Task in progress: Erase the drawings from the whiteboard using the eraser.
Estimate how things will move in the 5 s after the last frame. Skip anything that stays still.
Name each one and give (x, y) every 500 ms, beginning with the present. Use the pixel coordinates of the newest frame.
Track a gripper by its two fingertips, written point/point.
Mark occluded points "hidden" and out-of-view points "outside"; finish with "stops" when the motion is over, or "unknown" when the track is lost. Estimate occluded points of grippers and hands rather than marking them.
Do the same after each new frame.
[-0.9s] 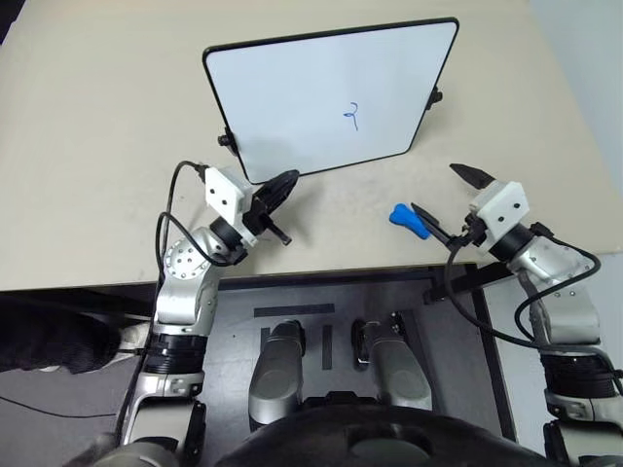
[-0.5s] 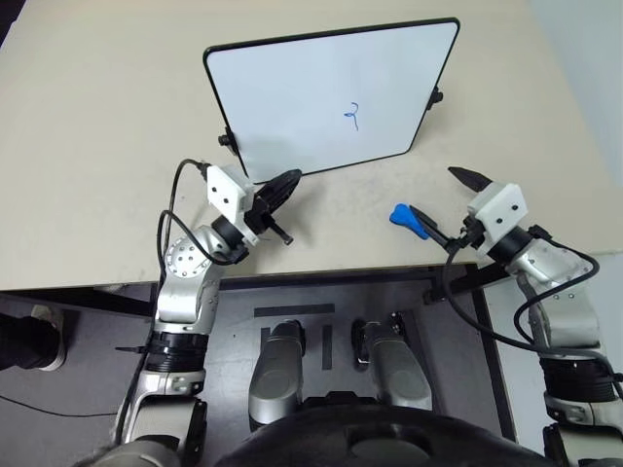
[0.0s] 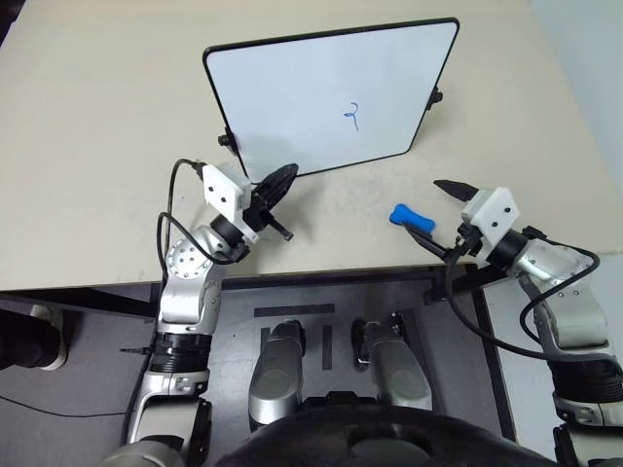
blue bone-shaped eraser: (413, 221) (413, 220) (411, 217) (398, 188) (366, 106) (359, 138) (362, 106) (354, 100) (344, 98) (332, 86) (356, 122)
left gripper: (296, 163)/(298, 167) (288, 172)/(290, 176) (288, 173)/(290, 177) (290, 169)/(291, 173) (291, 163)/(292, 167) (288, 163)/(290, 167) (289, 162)/(291, 166) (291, 159)/(294, 162) stops
right gripper: (433, 182)/(402, 222) (418, 200)/(392, 237) (407, 207)/(390, 232) (391, 185)/(385, 191) (357, 105)/(353, 113) (352, 139)/(348, 145) (354, 107)/(350, 114) (347, 101)/(343, 109) (336, 100)/(332, 107) (323, 88)/(319, 96) (347, 123)/(344, 130)

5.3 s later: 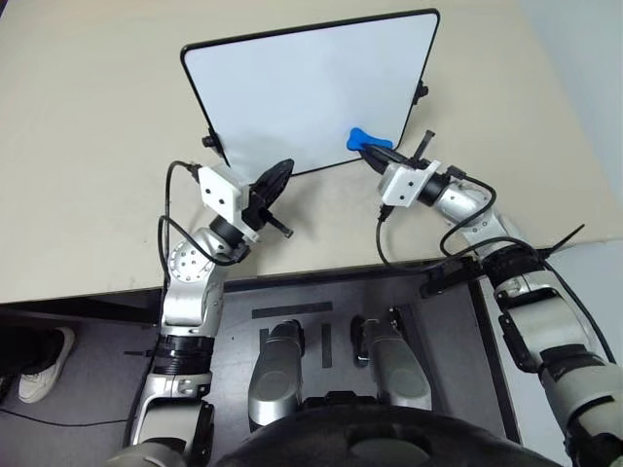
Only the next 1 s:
blue bone-shaped eraser: (370, 143) (392, 187) (408, 215)
right gripper: (361, 144)/(358, 151) (385, 176)/(375, 198) (400, 197)/(386, 229)

